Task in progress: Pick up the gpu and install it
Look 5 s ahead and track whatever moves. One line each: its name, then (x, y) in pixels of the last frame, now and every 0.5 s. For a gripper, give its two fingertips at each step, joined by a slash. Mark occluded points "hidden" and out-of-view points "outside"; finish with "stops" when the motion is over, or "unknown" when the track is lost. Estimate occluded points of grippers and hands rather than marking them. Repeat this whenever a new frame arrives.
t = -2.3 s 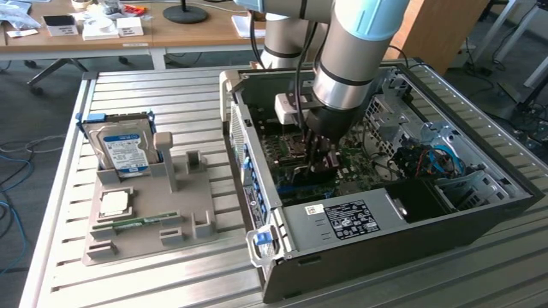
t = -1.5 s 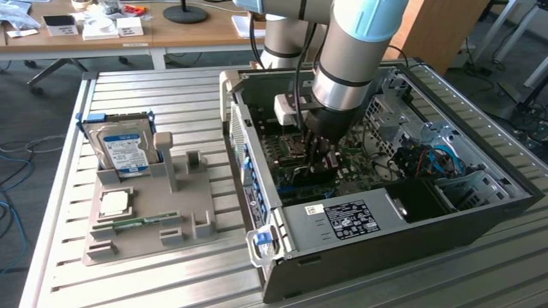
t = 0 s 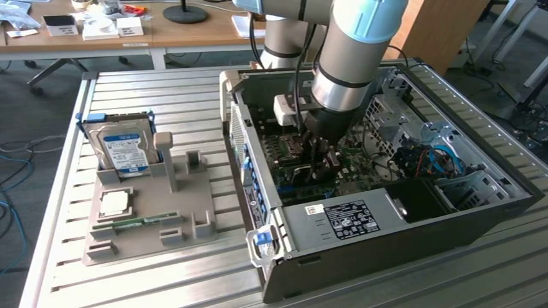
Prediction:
gripper: (305, 162)/(312, 182) (305, 160)/(313, 180) (307, 152)/(315, 172) (309, 144)/(318, 164) (310, 142)/(319, 162) (310, 142)/(318, 162) (309, 141)/(318, 161) (309, 141)/(318, 161) (309, 141)/(318, 161) (310, 143)/(317, 160) (311, 147)/(315, 156)

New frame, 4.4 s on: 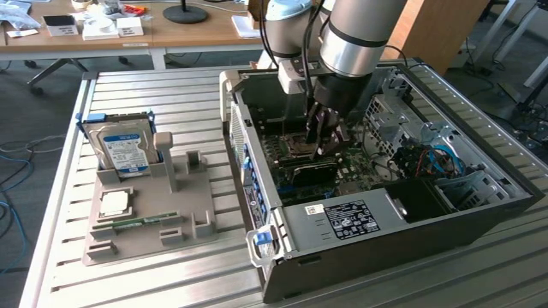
gripper: (310, 141)/(318, 161) (311, 147)/(316, 156) (313, 152)/(313, 152) (313, 152)/(313, 152) (313, 153)/(313, 153) (312, 156)/(312, 156) (311, 156)/(312, 156) (310, 157)/(310, 157) stops

